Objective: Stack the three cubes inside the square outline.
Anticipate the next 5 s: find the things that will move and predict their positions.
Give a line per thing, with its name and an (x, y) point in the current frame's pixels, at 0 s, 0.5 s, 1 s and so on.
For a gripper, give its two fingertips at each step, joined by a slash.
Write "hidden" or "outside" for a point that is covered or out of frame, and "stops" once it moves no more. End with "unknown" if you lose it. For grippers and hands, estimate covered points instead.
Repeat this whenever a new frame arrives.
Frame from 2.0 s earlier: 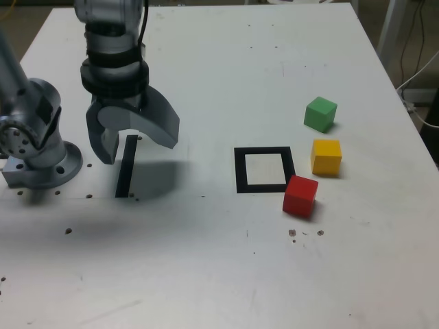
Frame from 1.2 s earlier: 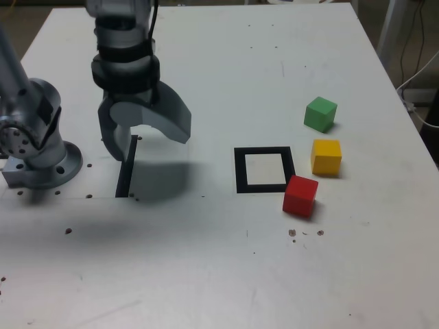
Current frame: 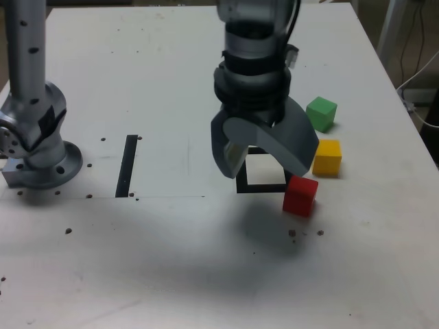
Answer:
red cube: (300, 196) (300, 196) (300, 196) (297, 195) (287, 188) (272, 167) (264, 153) (264, 155) (261, 157) stops
gripper: (306, 186)/(241, 167) (324, 202)/(262, 179) (316, 217)/(281, 203) (299, 211)/(281, 204) (297, 212)/(279, 204) (275, 180)/(257, 177) (271, 168)/(253, 166) (272, 172)/(255, 171) (301, 173)/(244, 169) (305, 108)/(245, 114) (370, 114)/(306, 115)

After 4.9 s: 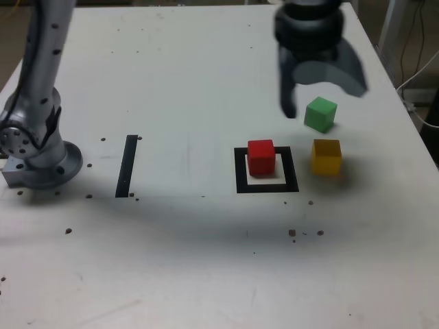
yellow cube: (327, 157) (327, 157) (327, 157) (325, 157) (308, 144) (270, 112) (257, 120) (264, 134) (265, 138) stops
gripper: (362, 105)/(298, 106) (374, 155)/(314, 150) (343, 171)/(304, 165) (328, 170)/(312, 167) (324, 168)/(307, 165) (278, 120)/(260, 118) (266, 134)/(248, 133) (272, 149)/(254, 147) (305, 155)/(250, 149) (305, 138)/(246, 134) (332, 92)/(273, 85)

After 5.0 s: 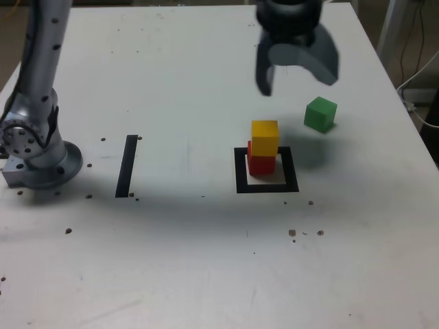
green cube: (320, 114) (320, 114) (320, 114) (320, 114) (314, 114) (307, 89) (272, 84) (258, 94) (263, 104) (269, 112) (273, 116)
gripper: (332, 92)/(273, 85) (361, 100)/(307, 84) (349, 122)/(307, 106) (322, 122)/(307, 116) (321, 122)/(306, 117) (320, 99)/(304, 95) (278, 87)/(260, 85) (261, 104)/(242, 101) (271, 120)/(252, 117) (304, 124)/(256, 119) (313, 127)/(252, 119)

